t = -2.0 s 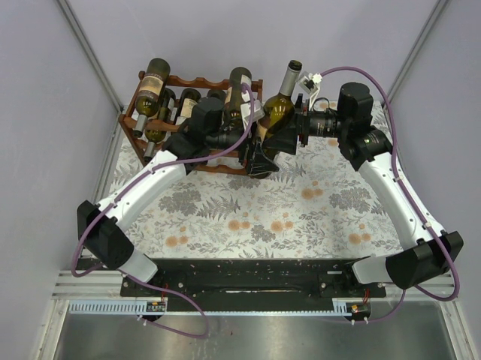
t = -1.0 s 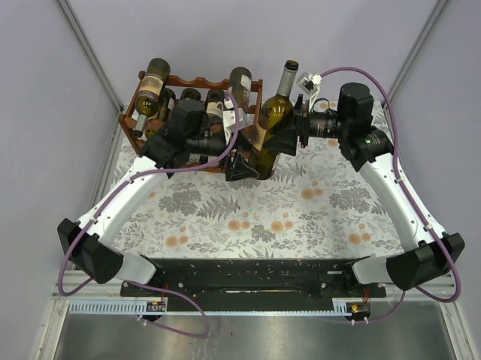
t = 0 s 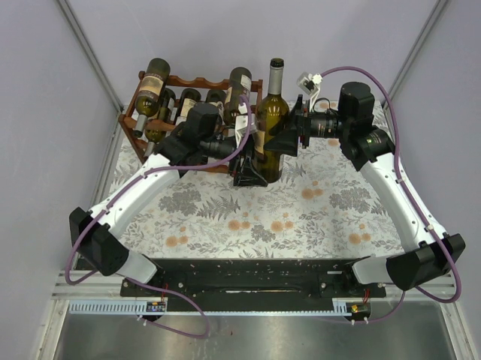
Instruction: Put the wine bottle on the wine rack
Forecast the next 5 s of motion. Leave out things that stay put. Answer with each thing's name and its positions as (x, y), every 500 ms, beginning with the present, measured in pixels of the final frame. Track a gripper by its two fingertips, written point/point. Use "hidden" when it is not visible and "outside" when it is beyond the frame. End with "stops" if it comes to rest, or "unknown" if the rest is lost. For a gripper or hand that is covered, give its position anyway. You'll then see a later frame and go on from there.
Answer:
green wine bottle: (272, 126) (276, 121) (277, 119) (278, 117) (279, 116) (282, 117) (283, 118) (278, 131) (279, 146) (278, 157) (277, 161)
robot's left gripper: (268, 161)/(269, 184) (272, 157)/(274, 172) (274, 156)/(276, 171) (274, 154)/(277, 170) (275, 153)/(278, 168) (277, 155)/(282, 170) (277, 153)/(282, 168) (257, 148)/(262, 170) (230, 112)/(238, 148) (260, 116)/(245, 147) (270, 113)/(247, 134)
robot's right gripper: (264, 146)/(268, 132) (264, 142)/(269, 129) (265, 139)/(270, 128) (266, 137)/(270, 126) (265, 136)/(270, 125) (258, 137)/(266, 125) (259, 135)/(267, 123) (258, 151)/(264, 139) (262, 165)/(268, 151) (262, 179)/(266, 165) (262, 183)/(265, 169)

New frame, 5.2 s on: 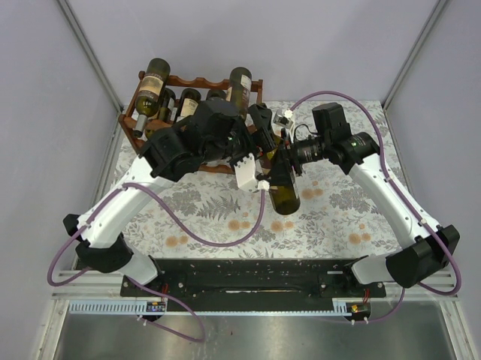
green wine bottle: (277, 162) (280, 172) (281, 178) (282, 182) (280, 183) (266, 187) (243, 172) (232, 119) (180, 75) (175, 78) (173, 81)
robot's left gripper: (271, 114)/(248, 132) (269, 124)/(252, 136) (271, 134)/(248, 146) (268, 139)/(260, 144) (262, 141)/(254, 147) (245, 160)/(237, 165) (227, 162)/(221, 170) (193, 125)/(196, 135) (154, 107)/(163, 111) (157, 113)/(166, 113) (163, 115)/(172, 115)
robot's right gripper: (262, 183)/(265, 169) (264, 188)/(268, 175) (267, 194)/(270, 181) (268, 197)/(273, 185) (267, 196)/(272, 185) (263, 182)/(268, 167) (269, 163)/(279, 144) (281, 137)/(296, 122) (279, 136)/(294, 122) (278, 142)/(292, 128) (278, 147)/(290, 134)

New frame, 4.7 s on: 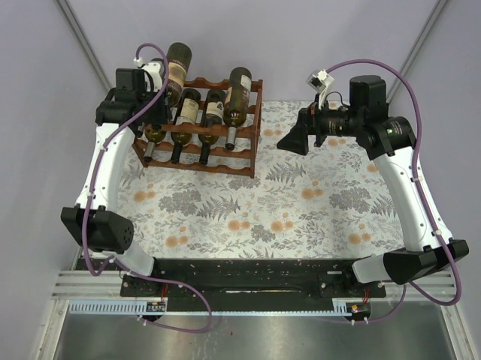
green wine bottle: (172, 80) (174, 82) (179, 88) (179, 88) (181, 92) (181, 94) stops
robot's left gripper: (162, 115)/(170, 116) (164, 116)/(172, 116) (168, 118)/(176, 118) (168, 119)/(176, 119) (168, 121)/(176, 121) (168, 121)/(177, 122) (166, 117)/(177, 118) (165, 112)/(177, 113) (151, 101)/(174, 105) (154, 118)/(182, 123) (156, 123)/(183, 131)
robot's right gripper: (278, 144)/(291, 131) (277, 150)/(290, 136) (278, 154)/(290, 140) (278, 157)/(290, 143) (278, 157)/(290, 143) (278, 158)/(290, 145) (278, 159)/(289, 145) (278, 160)/(289, 146) (281, 158)/(295, 145) (297, 143)/(321, 134) (311, 140)/(339, 133)

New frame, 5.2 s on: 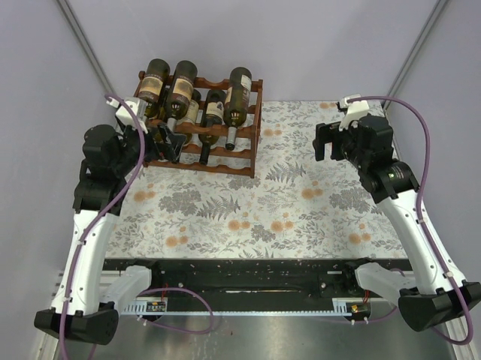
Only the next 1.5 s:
robot's left gripper: (158, 129)/(185, 135) (148, 124)/(177, 129) stops

